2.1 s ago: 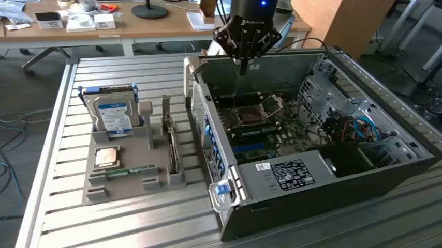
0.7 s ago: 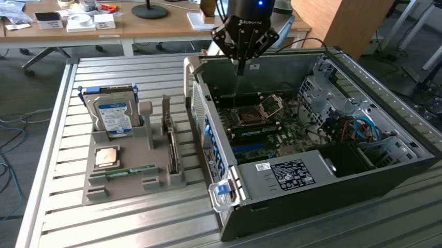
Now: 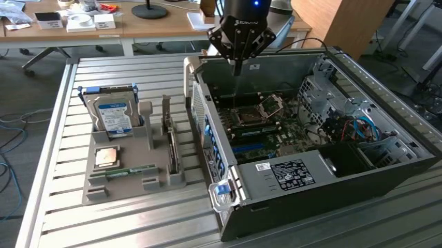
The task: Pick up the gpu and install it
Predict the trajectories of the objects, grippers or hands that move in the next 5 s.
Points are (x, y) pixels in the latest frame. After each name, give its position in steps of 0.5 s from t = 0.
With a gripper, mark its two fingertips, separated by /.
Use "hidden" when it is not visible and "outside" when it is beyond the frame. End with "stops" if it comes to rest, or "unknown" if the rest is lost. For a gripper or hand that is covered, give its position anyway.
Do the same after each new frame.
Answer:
gripper: (235, 72)/(235, 72) (233, 73)/(232, 73) (230, 73)/(229, 73) (226, 73)/(226, 73) (223, 74)/(223, 74) (221, 74)/(220, 74) (217, 75)/(217, 75) (214, 75)/(214, 75) (211, 75)/(211, 75) (209, 76)/(208, 76) (205, 76)/(205, 76)

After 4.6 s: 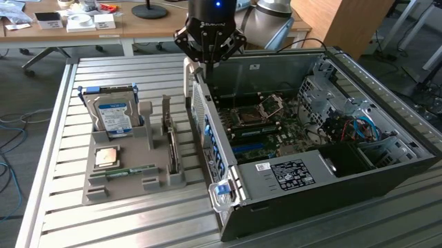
gripper: (208, 76)/(208, 76) (204, 76)/(204, 76) (200, 77)/(199, 77) (196, 77)/(196, 77) (192, 78)/(192, 78) (189, 78)/(189, 78) (189, 78)/(189, 78) (188, 78)/(188, 78) (185, 79)/(185, 79) (181, 79)/(180, 79) (177, 80)/(176, 80)

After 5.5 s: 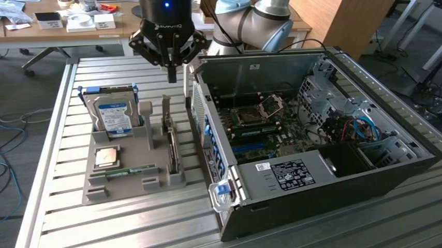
gripper: (172, 80)/(172, 80) (169, 81)/(168, 81) (167, 81)/(167, 81) (167, 81)/(167, 81) (167, 81)/(167, 81) (167, 82)/(167, 82) (168, 84)/(167, 84) (168, 88)/(168, 88) (169, 91)/(169, 91) (170, 95)/(170, 95) (171, 98)/(170, 98)

